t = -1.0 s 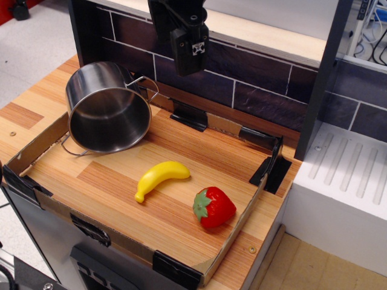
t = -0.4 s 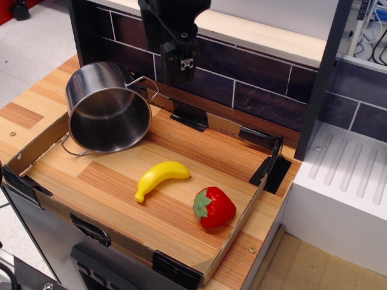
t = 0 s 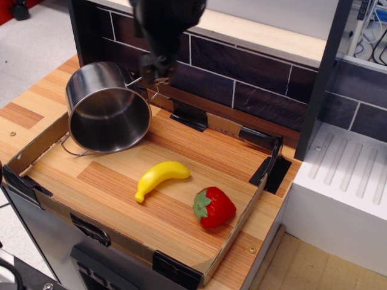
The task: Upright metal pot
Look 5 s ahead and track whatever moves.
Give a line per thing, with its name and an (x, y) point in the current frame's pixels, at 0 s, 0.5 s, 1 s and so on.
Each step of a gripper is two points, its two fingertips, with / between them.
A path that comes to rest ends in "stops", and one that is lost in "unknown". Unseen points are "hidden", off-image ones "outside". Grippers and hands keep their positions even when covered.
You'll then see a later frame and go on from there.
steel pot with two handles: (108, 109) (108, 109) (108, 109) (107, 109) (103, 110) (89, 115) (77, 114) (84, 110) (115, 124) (116, 134) (110, 133)
black robot gripper: (162, 84)/(147, 77) (143, 101)/(128, 94) (139, 114)/(125, 105) (139, 123)/(126, 112) (138, 129)/(127, 115) (131, 123)/(124, 108) (109, 98)/(117, 91) (110, 86)/(117, 78) (140, 97)/(146, 89) (141, 108)/(147, 99) (133, 108)/(140, 98)

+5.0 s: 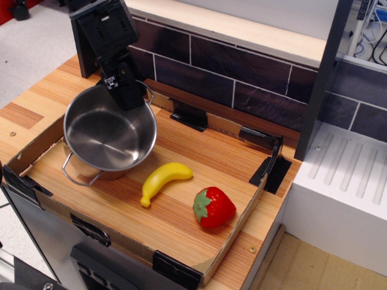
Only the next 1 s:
steel pot with two handles: (110, 133) (103, 136) (100, 137)
black robot gripper: (133, 108)/(140, 98) (108, 106)/(111, 95) (101, 84)/(103, 74)

